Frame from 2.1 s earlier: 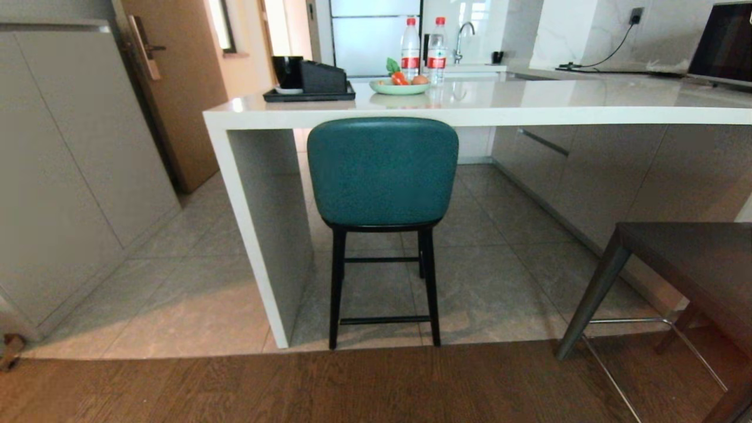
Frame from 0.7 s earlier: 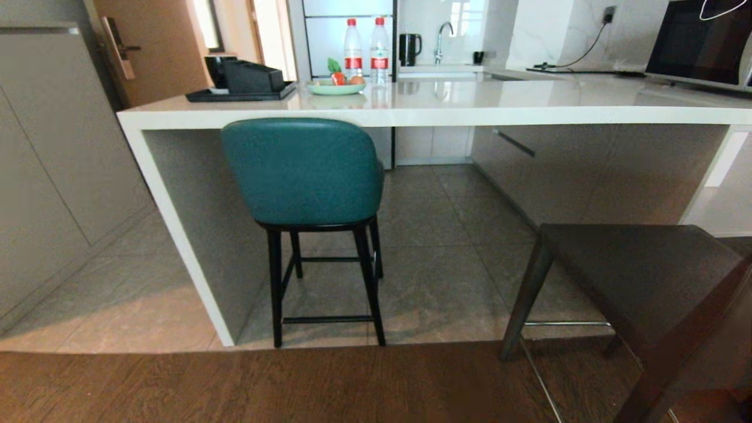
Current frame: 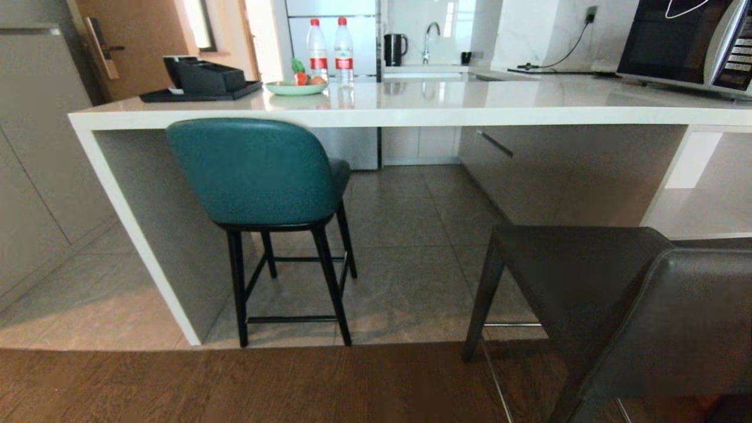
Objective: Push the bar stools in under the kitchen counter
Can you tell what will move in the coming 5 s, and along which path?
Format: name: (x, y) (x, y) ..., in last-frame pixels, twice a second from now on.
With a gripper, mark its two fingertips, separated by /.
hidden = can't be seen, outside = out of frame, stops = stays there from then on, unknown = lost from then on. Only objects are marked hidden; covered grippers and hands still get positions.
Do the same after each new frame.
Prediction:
dark grey leather bar stool: (617, 322) (600, 324) (577, 326) (549, 327) (493, 327) (437, 328) (418, 328) stops
robot's left gripper: outside outside outside outside outside outside outside outside outside outside (65, 350)/(67, 351)

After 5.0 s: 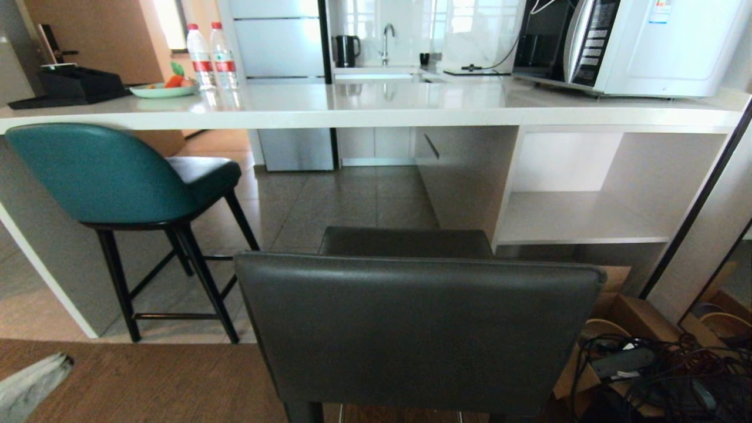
dark grey leather bar stool: (418, 328) (418, 328) (415, 327) (408, 323) (402, 319) (397, 314) (393, 307) (389, 301) stops
robot's left gripper: (65, 350)/(67, 351) (196, 264)/(198, 264) (241, 292)/(242, 293) (277, 277)/(278, 278) (294, 273)/(295, 274) (307, 260)/(308, 261) (312, 249)/(314, 250) (315, 244)/(317, 244) (318, 228)/(319, 228) (306, 235)/(308, 236) (280, 228)/(282, 228)
robot's right gripper: outside (653, 257)/(655, 256) (612, 298)/(613, 298) (558, 293)/(559, 293) (498, 264)/(500, 263) (487, 262)/(488, 261) (469, 244)/(471, 243) (465, 242)/(466, 241) (462, 236)/(463, 235) (468, 237)/(470, 237) (501, 243)/(503, 243)

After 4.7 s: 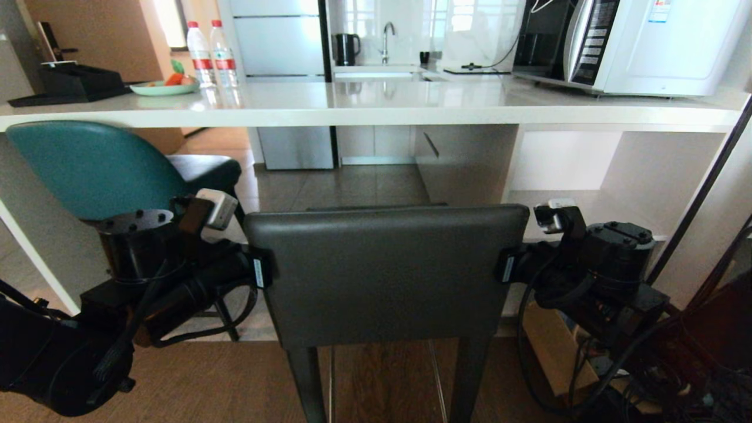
robot's left gripper: (294, 236)/(295, 236) (284, 221)/(286, 221) (289, 213)/(290, 213) (262, 222)/(264, 222) (227, 236)/(228, 237) (252, 259)/(253, 260) (278, 264)/(280, 265) (296, 282)/(297, 283) stops
robot's right gripper: (479, 243)/(480, 243) (502, 238)/(504, 238) (485, 231)/(487, 231) (506, 224)/(508, 224) (545, 237)/(546, 237) (560, 249)/(562, 248) (517, 248)/(518, 247) (484, 265)/(486, 264) (469, 262)/(471, 261) stops

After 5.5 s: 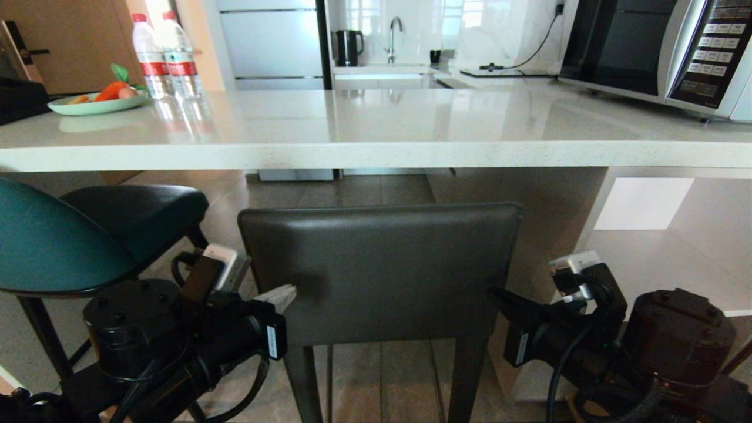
dark grey leather bar stool: (381, 298) (376, 295) (372, 292) (371, 289) (372, 287) (373, 284) stops
robot's left gripper: (293, 281)/(295, 282) (279, 276)/(281, 276) (279, 272)/(280, 272) (283, 272)/(284, 273) (286, 266)/(288, 267) (287, 261)/(289, 261) (292, 254)/(294, 254) (294, 256)/(295, 256) (274, 261)/(275, 261) (162, 240)/(164, 240) outside
robot's right gripper: (491, 282)/(493, 281) (498, 281)/(500, 280) (499, 280)/(501, 279) (490, 275)/(492, 274) (445, 265)/(447, 264) (447, 260)/(449, 259) (446, 257)/(448, 256) (449, 258)/(450, 258) (476, 264)/(478, 263) (640, 241)/(643, 241) outside

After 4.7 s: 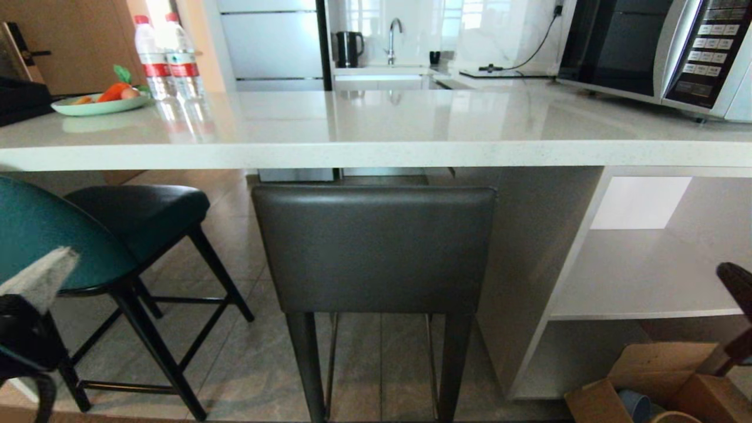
dark grey leather bar stool: (375, 280) (375, 280) (375, 280) (375, 280) (375, 280) (375, 278) (375, 268) (374, 247) (373, 237) (390, 237) (426, 237)
robot's left gripper: (69, 239)/(72, 239) outside outside outside outside outside outside stops
robot's right gripper: (719, 257)/(722, 257) outside outside outside outside stops

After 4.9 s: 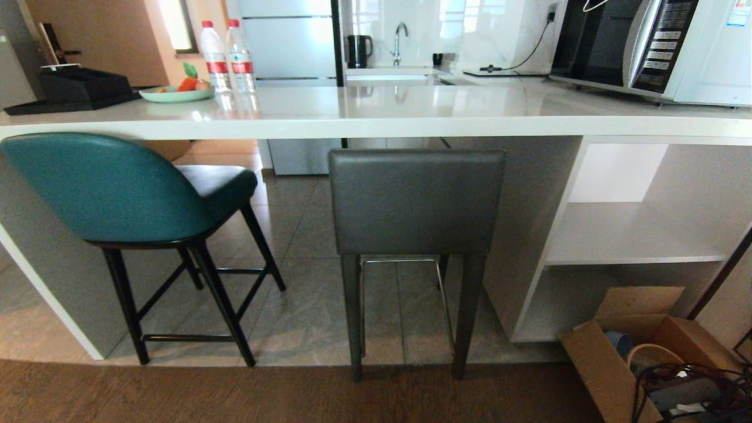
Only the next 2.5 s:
dark grey leather bar stool: (415, 237) (457, 237) (492, 237) (523, 236) (532, 236) (532, 236)

